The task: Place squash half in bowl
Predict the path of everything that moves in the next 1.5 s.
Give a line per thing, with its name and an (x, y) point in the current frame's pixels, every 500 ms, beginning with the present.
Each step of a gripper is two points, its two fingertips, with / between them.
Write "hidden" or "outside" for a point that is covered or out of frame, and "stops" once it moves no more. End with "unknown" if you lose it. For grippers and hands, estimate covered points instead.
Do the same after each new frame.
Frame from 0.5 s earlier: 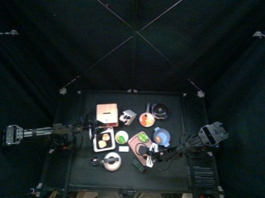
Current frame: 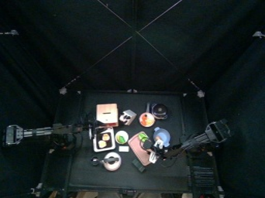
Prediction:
robot's right gripper: (146, 153)/(148, 146) (156, 143)/(161, 139) (160, 141)/(165, 137) (160, 141)/(167, 137)

